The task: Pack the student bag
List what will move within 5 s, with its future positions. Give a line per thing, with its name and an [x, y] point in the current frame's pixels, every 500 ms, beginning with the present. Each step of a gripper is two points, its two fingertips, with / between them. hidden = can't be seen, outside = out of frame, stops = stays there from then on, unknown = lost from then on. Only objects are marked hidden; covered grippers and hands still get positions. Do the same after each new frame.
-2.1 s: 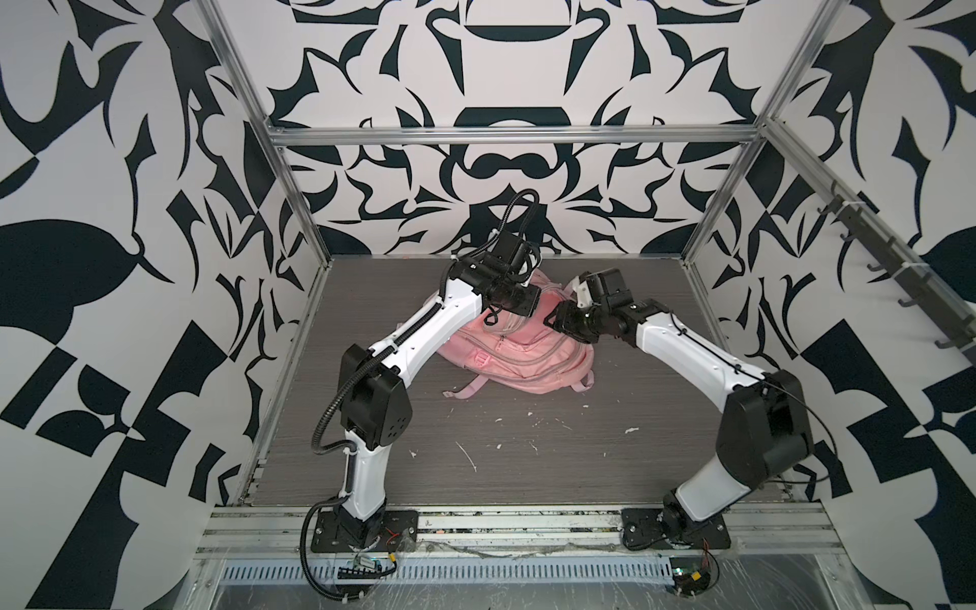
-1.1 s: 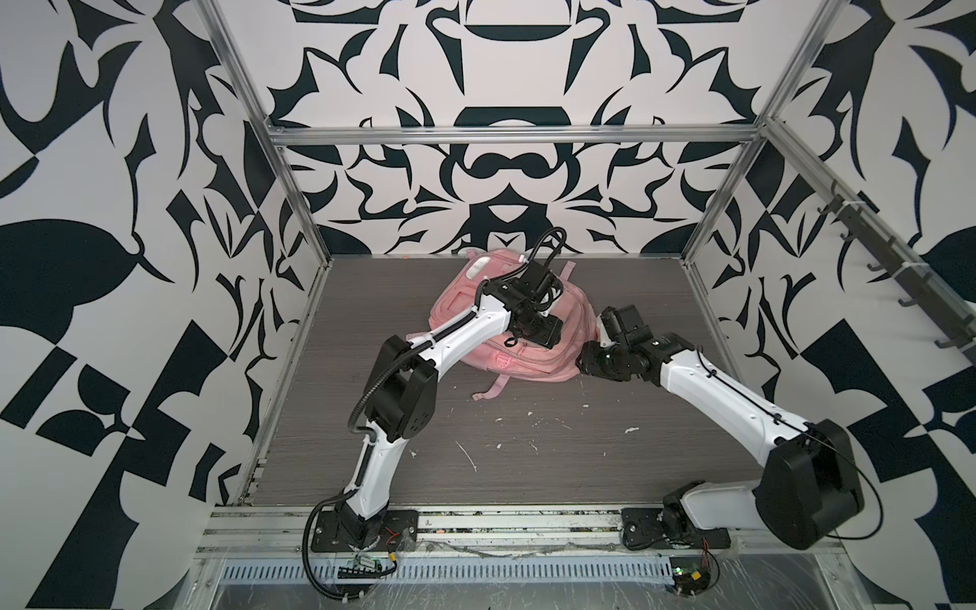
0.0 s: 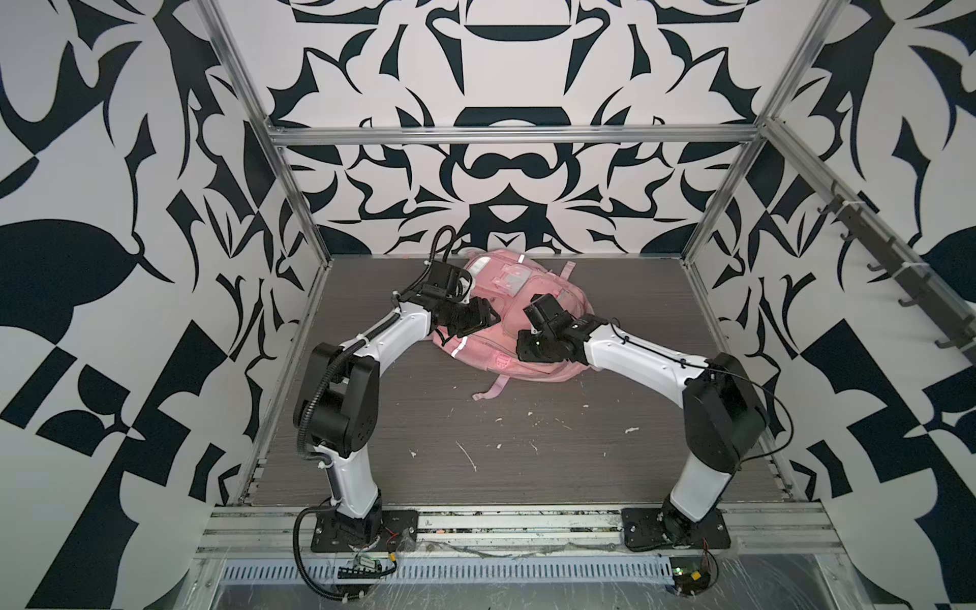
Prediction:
pink backpack: [514, 317] [515, 316] [517, 314] [518, 314] [519, 314] [526, 316] [534, 317] stops
robot's left gripper: [483, 326]/[499, 319] [491, 325]/[507, 318] [494, 326]/[510, 319] [495, 326]/[511, 319] [495, 327]/[511, 320] [515, 329]/[529, 325] [519, 330]/[533, 326] stops
robot's right gripper: [518, 350]/[530, 350] [519, 352]/[528, 353] [525, 353]/[530, 353] [530, 354]/[531, 354] [521, 353]/[530, 354] [529, 345]/[539, 348] [549, 344]/[561, 348] [556, 344]/[567, 349] [551, 340]/[563, 346] [554, 344]/[565, 349] [569, 348]/[570, 348]

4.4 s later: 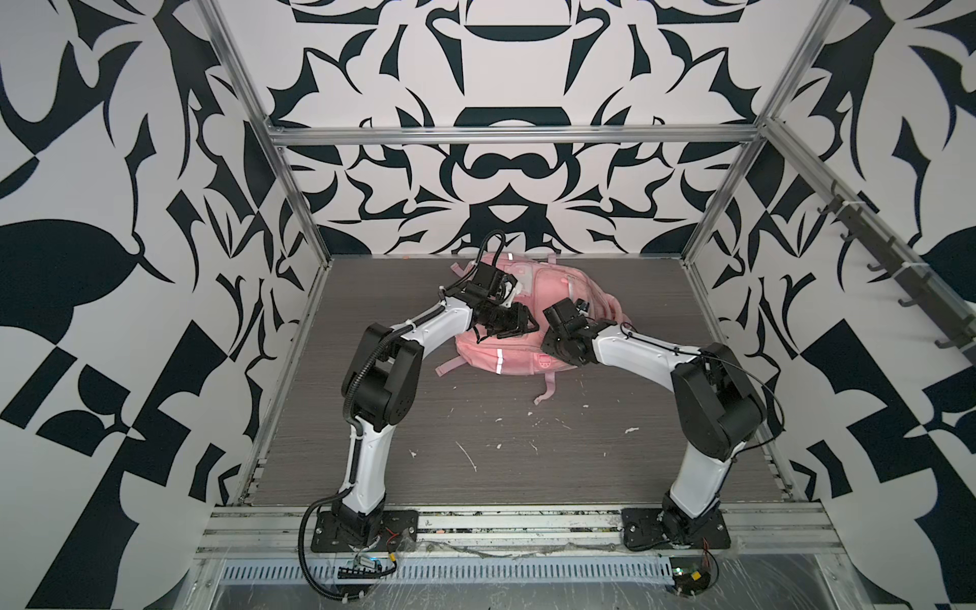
robot's left gripper: [525, 333]/[539, 330] [523, 332]/[536, 329] [523, 332]/[536, 329] [523, 332]/[536, 328] [521, 331]/[535, 328] [518, 333]/[532, 330] [515, 332]/[528, 329] [513, 347]/[529, 346] [500, 346]/[519, 348] [513, 362]/[531, 360] [516, 355]/[525, 352]
robot's right gripper: [552, 344]/[564, 349] [568, 348]/[571, 349] [563, 348]/[574, 351] [562, 353]/[564, 354] [560, 353]/[562, 353] [547, 363]/[548, 363] [538, 370]/[540, 369] [542, 378]/[544, 378] stops

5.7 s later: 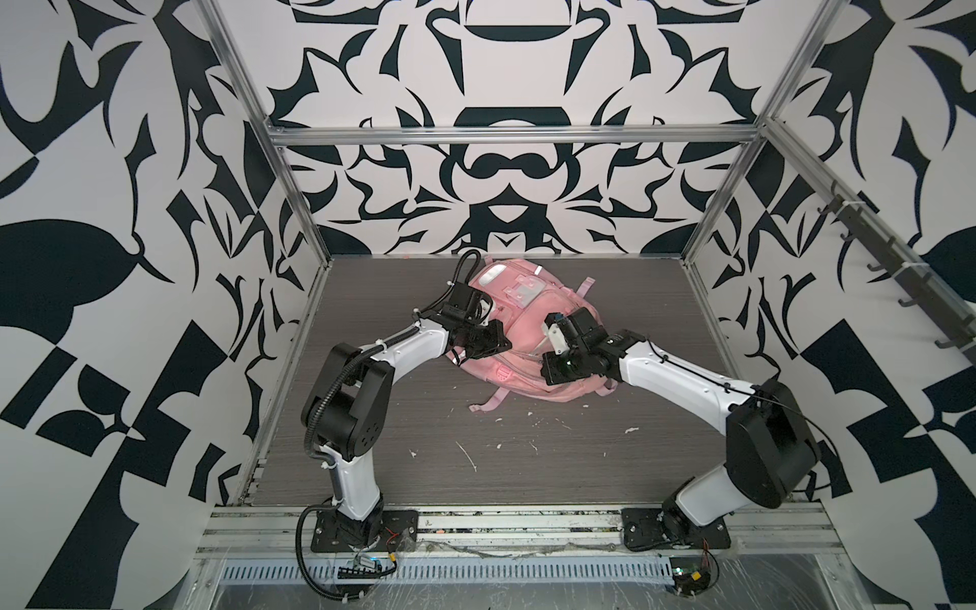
pink backpack: [529, 331] [508, 325] [514, 328] [507, 325] [514, 327] [515, 328] [515, 328] [511, 328] stops
robot's left gripper: [507, 346]/[508, 346] [504, 343]/[505, 343] [498, 345]/[499, 345] [486, 341]/[487, 340] [476, 316]/[477, 316] [456, 342]/[469, 335] [482, 352]/[492, 346] [480, 348]/[482, 347] [465, 341]/[466, 340] [447, 332]/[459, 323] [465, 354]/[476, 347]
robot's right gripper: [545, 372]/[547, 372] [549, 362]/[550, 362] [558, 368]/[559, 368] [555, 363]/[557, 363] [513, 375]/[515, 375] [496, 371]/[498, 371] [497, 372]/[498, 372] [538, 364]/[540, 364] [544, 364]/[545, 363] [520, 381]/[521, 381] [521, 384]/[522, 384]

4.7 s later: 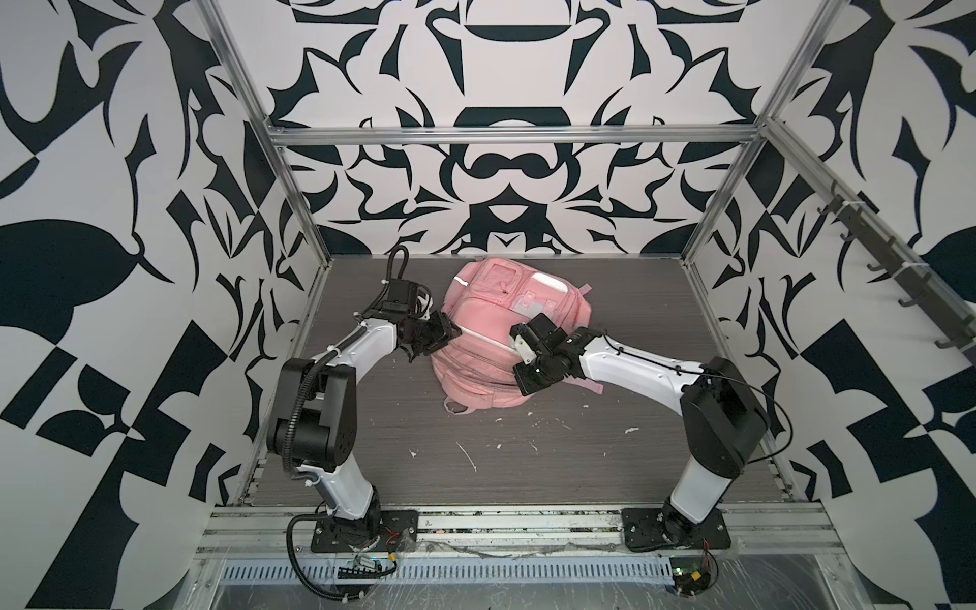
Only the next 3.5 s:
robot's left gripper: [449, 343]/[462, 333] [471, 349]/[471, 349] [474, 344]/[475, 344] [488, 346]/[491, 344] [448, 335]/[479, 322] [394, 339]/[429, 329] [361, 338]/[399, 332] [370, 358]/[405, 355]
robot's right gripper: [520, 384]/[521, 384] [526, 380]/[528, 380] [544, 357]/[546, 357] [556, 343]/[572, 342] [590, 331]/[628, 334] [616, 343]/[656, 345] [621, 342]/[660, 342] [616, 354]/[654, 354]

